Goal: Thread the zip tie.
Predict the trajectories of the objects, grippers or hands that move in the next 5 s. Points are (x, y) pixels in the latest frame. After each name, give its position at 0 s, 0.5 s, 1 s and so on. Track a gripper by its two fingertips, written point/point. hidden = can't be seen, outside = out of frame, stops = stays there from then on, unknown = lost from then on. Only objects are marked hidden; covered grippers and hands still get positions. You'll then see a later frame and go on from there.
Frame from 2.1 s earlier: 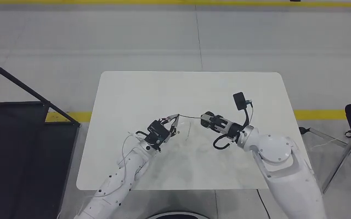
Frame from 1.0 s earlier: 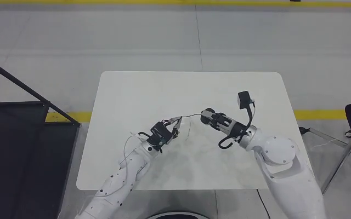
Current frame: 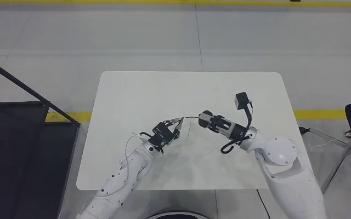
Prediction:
black zip tie: (193, 117) (192, 117) (190, 118) (189, 119) (189, 119) (191, 118) (192, 117) (193, 116) (192, 116) (188, 119) (184, 120)
black zip tie: (183, 119) (181, 117) (179, 116) (177, 114) (178, 116) (180, 117) (181, 118) (183, 120) (183, 120) (180, 120) (179, 119)
robot's left gripper: (183, 117)/(183, 117) (181, 115)/(181, 115) (177, 112)/(177, 112) (176, 112)/(177, 112) (179, 114)/(179, 114) (180, 115)/(181, 115) (182, 117)/(183, 117) (185, 120)/(185, 120) (184, 120)/(184, 120) (181, 118)/(181, 118) (179, 116)/(179, 116)
robot's right gripper: (199, 114)/(199, 114) (199, 115)/(199, 115) (199, 115)/(199, 115) (197, 117)/(197, 117) (196, 117)/(196, 117) (198, 113)/(198, 113) (200, 112)/(200, 112) (201, 113)/(201, 113) (199, 114)/(199, 114) (195, 117)/(195, 117) (192, 119)/(192, 120)

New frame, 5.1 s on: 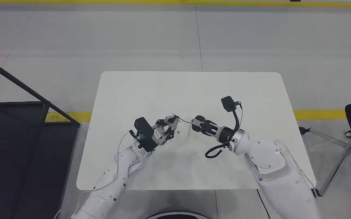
robot's right gripper: (192, 120)/(192, 120) (193, 118)/(193, 118) (191, 116)/(199, 121) (183, 122)/(188, 124) (184, 123)/(184, 123) (183, 122)/(183, 123) (183, 123)/(183, 123) (183, 123)/(183, 123) (184, 121)/(184, 122) (185, 120)/(185, 120) (198, 119)/(206, 125)

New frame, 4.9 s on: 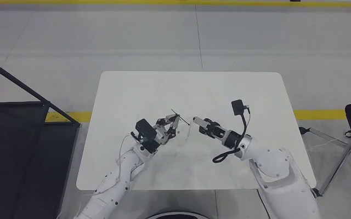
black zip tie: (180, 117) (182, 117) (186, 118) (187, 120) (188, 122) (188, 124) (188, 124) (188, 124) (188, 124) (192, 121) (195, 121)
black zip tie: (179, 117) (180, 117) (186, 118) (186, 119) (187, 120) (187, 122) (187, 122) (187, 121) (186, 121) (184, 112) (187, 110)
robot's left gripper: (179, 114)/(179, 114) (181, 114)/(181, 114) (187, 115)/(187, 115) (188, 118)/(188, 118) (189, 119)/(189, 119) (189, 120)/(189, 120) (189, 120)/(189, 120) (188, 120)/(188, 120) (188, 119)/(188, 119) (181, 114)/(191, 129) (162, 106)/(184, 126)
robot's right gripper: (195, 118)/(202, 124) (198, 121)/(206, 126) (200, 135)/(204, 126) (194, 140)/(200, 128) (190, 134)/(193, 129) (190, 131)/(190, 131) (190, 131)/(191, 131) (191, 130)/(192, 128) (192, 129)/(192, 129) (195, 126)/(195, 126) (200, 125)/(200, 125)

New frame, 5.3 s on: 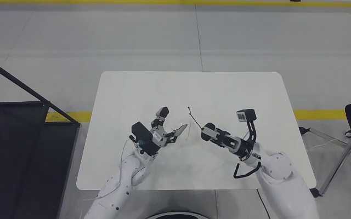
black zip tie: (196, 122) (194, 124) (192, 127) (191, 127) (192, 126) (192, 125) (191, 127) (192, 127) (196, 127) (203, 130) (211, 135)
black zip tie: (190, 111) (184, 113) (179, 116) (178, 115) (181, 114) (183, 114) (180, 116) (181, 118) (183, 121) (187, 124) (191, 128)
robot's left gripper: (163, 106)/(188, 128) (161, 106)/(189, 131) (174, 111)/(185, 120) (177, 112)/(189, 122) (176, 112)/(187, 122) (178, 114)/(190, 124) (179, 112)/(190, 122) (184, 116)/(185, 117) (184, 117)/(184, 117) (184, 119)/(184, 119) (184, 121)/(185, 121)
robot's right gripper: (202, 128)/(202, 128) (202, 129)/(202, 129) (197, 132)/(197, 132) (197, 132)/(197, 132) (198, 130)/(198, 130) (198, 130)/(198, 130) (196, 132)/(196, 132) (196, 132)/(196, 132) (203, 128)/(203, 128) (213, 131)/(213, 131) (220, 136)/(220, 136)

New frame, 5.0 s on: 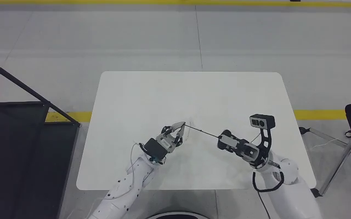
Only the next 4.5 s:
black zip tie: (211, 135) (203, 130) (203, 127) (200, 128) (196, 134) (191, 137) (188, 136) stops
black zip tie: (191, 128) (190, 124) (200, 116) (198, 118) (194, 124) (192, 125) (189, 123) stops
robot's left gripper: (184, 121)/(185, 121) (171, 112)/(191, 129) (142, 107)/(166, 133) (141, 109)/(154, 136) (143, 109)/(146, 132) (149, 112)/(136, 128) stops
robot's right gripper: (220, 136)/(220, 136) (213, 136)/(213, 136) (209, 133)/(209, 133) (206, 134)/(206, 134) (198, 142)/(199, 142) (193, 143)/(193, 142) (190, 134)/(190, 134) (188, 135)/(189, 134) (184, 138)/(189, 134) (181, 140)/(191, 131)

